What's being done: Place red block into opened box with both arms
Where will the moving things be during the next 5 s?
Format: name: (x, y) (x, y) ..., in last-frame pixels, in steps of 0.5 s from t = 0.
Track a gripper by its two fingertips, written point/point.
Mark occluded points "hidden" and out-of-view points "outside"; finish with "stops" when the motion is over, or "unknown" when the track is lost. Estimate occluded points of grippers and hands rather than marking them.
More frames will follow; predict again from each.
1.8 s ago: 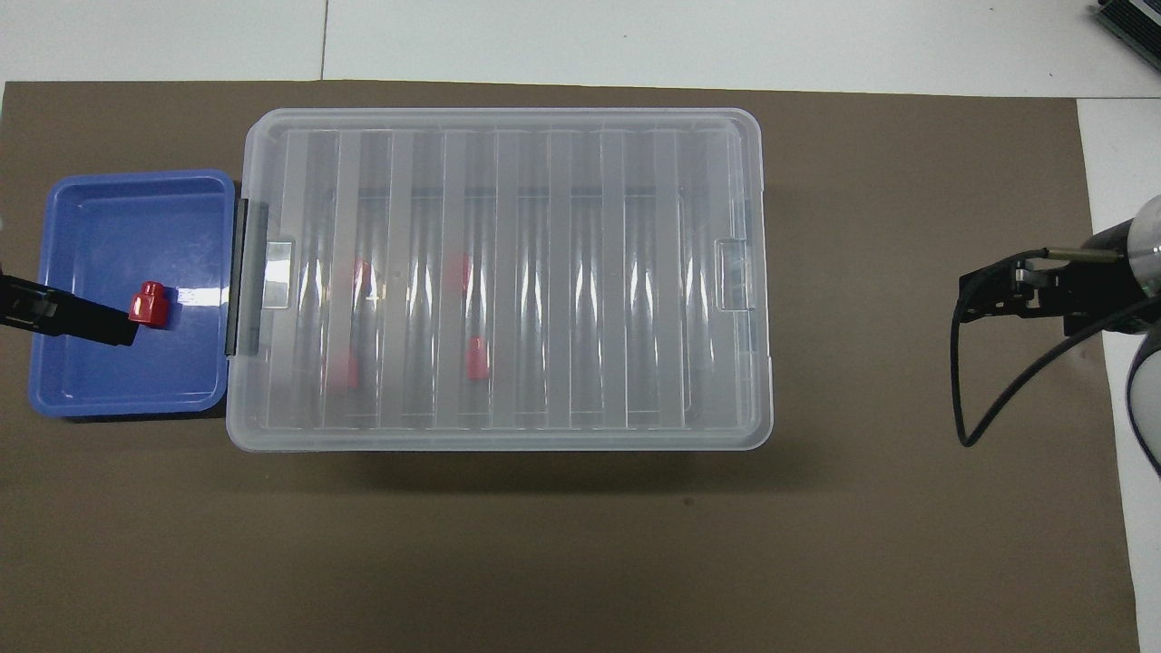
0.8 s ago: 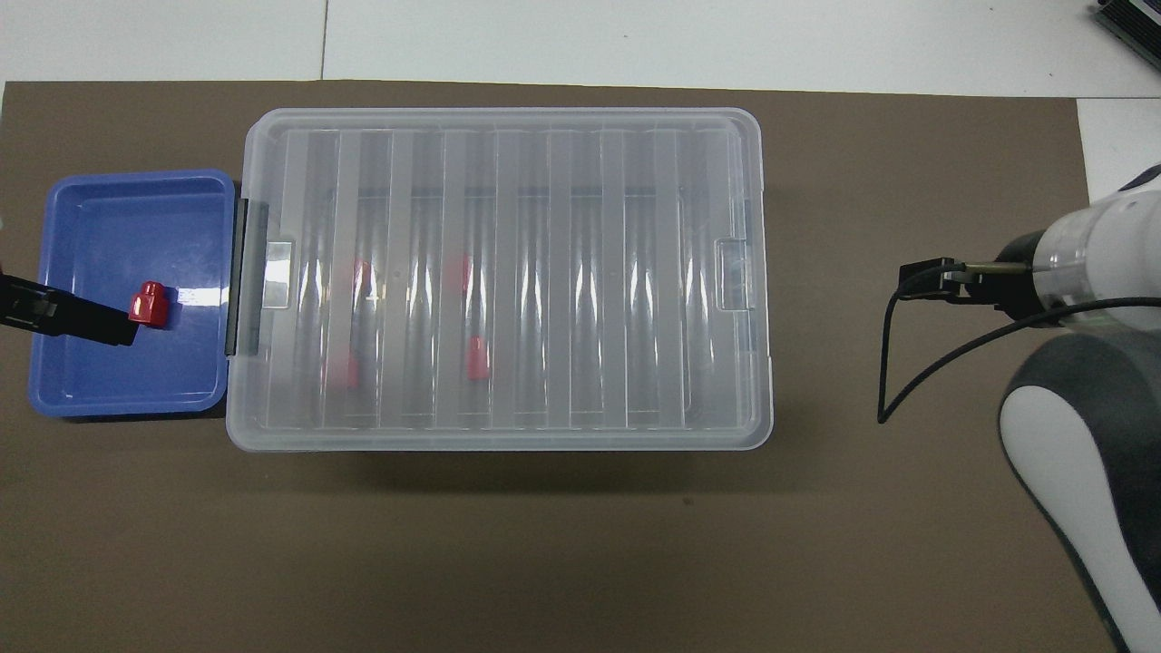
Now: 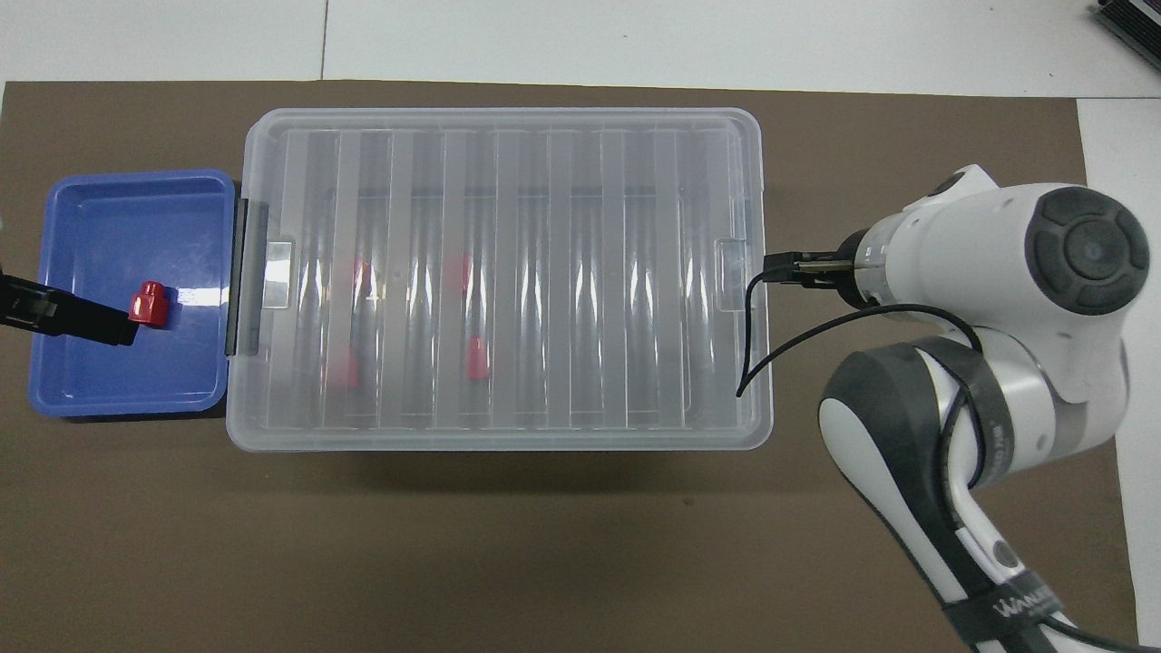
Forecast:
clear ribbed plastic lid: (502, 279) (509, 278) (528, 278) (610, 278) (650, 278) (685, 278) (691, 278) stops
robot's left gripper: (122, 330)/(29, 309) (122, 330)/(29, 309) (122, 330)/(29, 309) (122, 330)/(29, 309) (93, 334)/outside (48, 307)/outside (103, 280)/(24, 272) (144, 284)/(72, 270) (156, 296)/(90, 286) (169, 301)/(104, 294) (163, 301)/(121, 296)
robot's right gripper: (824, 278)/(750, 277) (831, 299)/(757, 298) (870, 302)/(795, 303) (926, 305)/(851, 314) (974, 301)/(902, 318) (998, 299)/(928, 321) (1005, 298)/(936, 321) (988, 293)/(910, 303) (987, 287)/(900, 281) (1038, 275)/(941, 264) (1050, 274)/(952, 262)

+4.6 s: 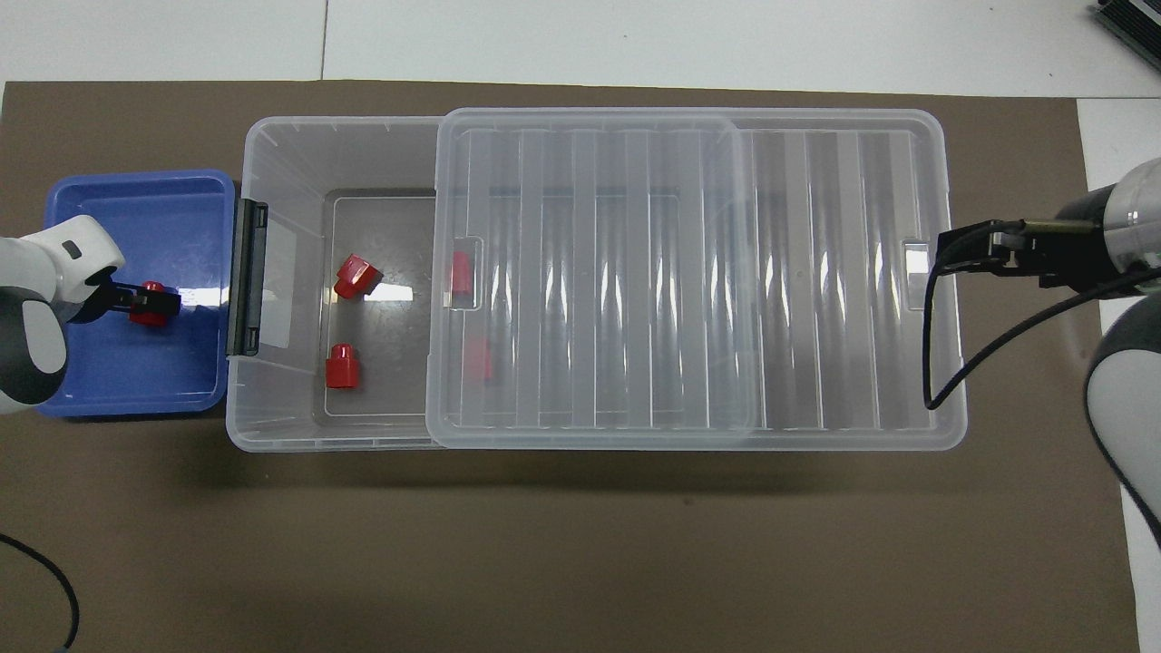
small red block: (149, 305) (144, 303) (120, 287) (125, 269) (251, 246) (351, 281) (374, 309) (382, 319) (395, 327) stops
robot's left gripper: (170, 302)/(105, 295) (157, 301)/(131, 298) (145, 290)/(121, 288) (117, 259)/(87, 262) (289, 227)/(260, 237) (367, 266)/(342, 274) (381, 296)/(357, 303) (389, 312)/(367, 319) (408, 319)/(385, 324) (416, 318)/(366, 331) (390, 284)/(321, 303)
robot's right gripper: (1045, 276)/(946, 264) (1048, 274)/(950, 262) (1049, 282)/(951, 269) (1062, 297)/(962, 284) (1073, 296)/(972, 282) (1074, 301)/(973, 286) (1080, 286)/(987, 269) (1087, 290)/(1012, 271) (1068, 284)/(1063, 283) (1045, 278)/(1044, 277) (1019, 288)/(1018, 288)

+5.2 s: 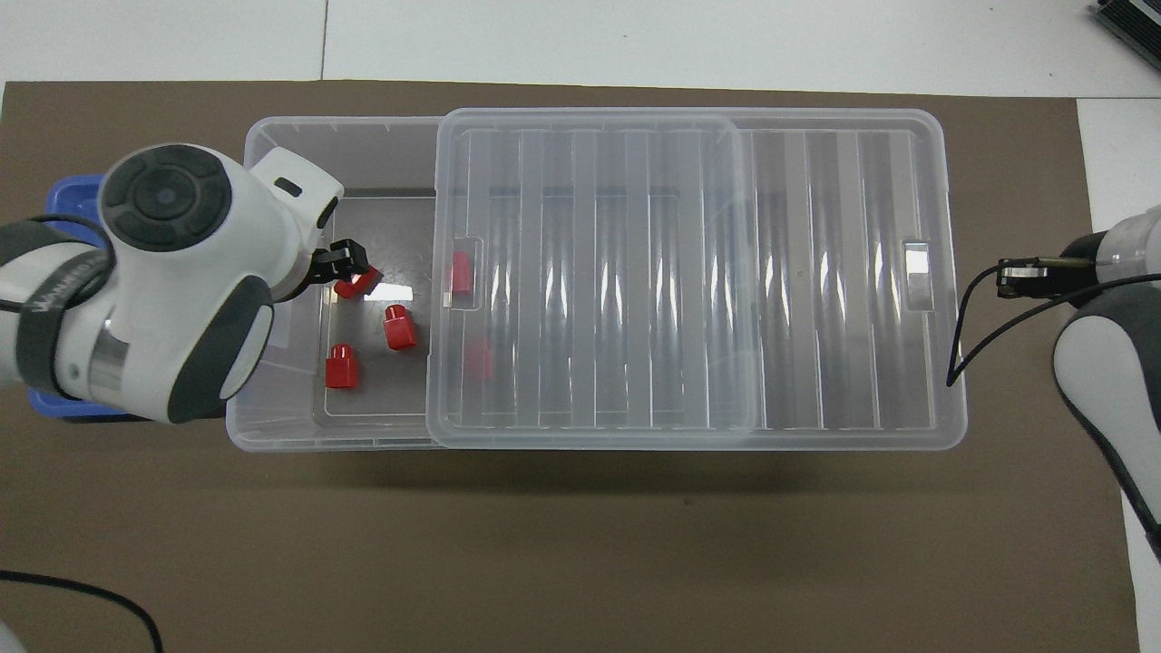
clear ribbed plastic lid: (695, 278) (683, 278) (633, 278) (564, 278) (534, 278) (525, 278) (517, 279) (508, 279) stops
robot's left gripper: (338, 271)/(259, 288) (142, 281)/(43, 292) (134, 292)/(35, 300) (113, 304)/(9, 313) (129, 304)/(28, 313) (109, 304)/(8, 316) stops
robot's right gripper: (1006, 287)/(1006, 287) (955, 284)/(954, 284) (902, 286)/(901, 286) (837, 296)/(836, 296) (805, 303)/(805, 303) (794, 306)/(794, 306) (785, 309)/(784, 309) (780, 310)/(780, 310) (776, 311)/(775, 311) (829, 301)/(828, 301) (934, 319)/(887, 316)

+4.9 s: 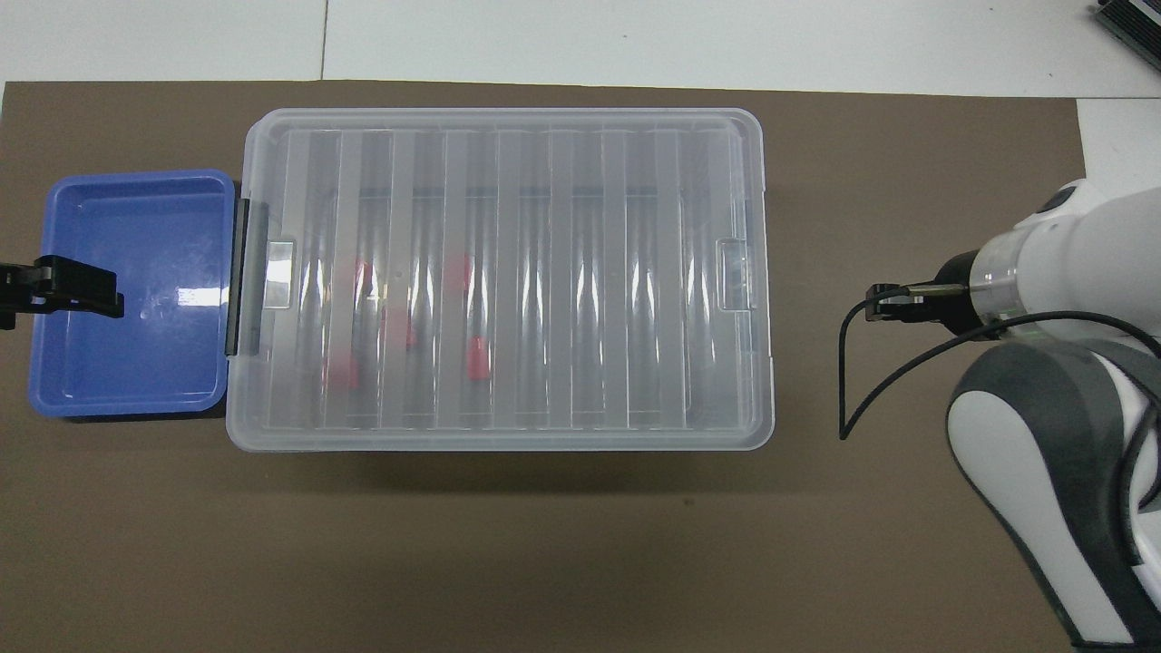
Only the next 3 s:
robot's right gripper: (901, 311)/(871, 310) (994, 324)/(909, 316) (1070, 319)/(973, 310) (1115, 314)/(1009, 305) (1113, 309)/(1007, 301) (1099, 316)/(995, 308) (1096, 319)/(992, 312)

